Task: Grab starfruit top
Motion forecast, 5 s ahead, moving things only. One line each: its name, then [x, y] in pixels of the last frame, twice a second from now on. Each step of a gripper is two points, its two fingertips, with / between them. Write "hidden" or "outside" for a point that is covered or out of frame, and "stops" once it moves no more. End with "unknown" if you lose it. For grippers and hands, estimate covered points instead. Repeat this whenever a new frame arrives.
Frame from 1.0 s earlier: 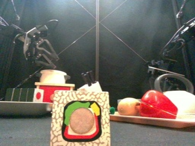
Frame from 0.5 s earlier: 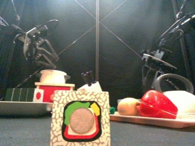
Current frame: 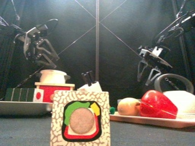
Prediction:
robot's left gripper: [56, 64]/[59, 55] [60, 48]/[54, 36] [74, 47]/[64, 38] [99, 66]/[93, 65] [116, 86]/[113, 93] [123, 88]/[119, 96] [125, 93]/[120, 103] [128, 95]/[123, 107] [129, 96]/[124, 107] [130, 96]/[124, 108] [130, 98]/[125, 110]
robot's right gripper: [136, 76]/[146, 82] [131, 64]/[137, 73] [133, 50]/[137, 64] [137, 54]/[142, 66] [139, 60]/[144, 72] [140, 61]/[144, 72] [141, 62]/[145, 73] [141, 62]/[145, 74] stops

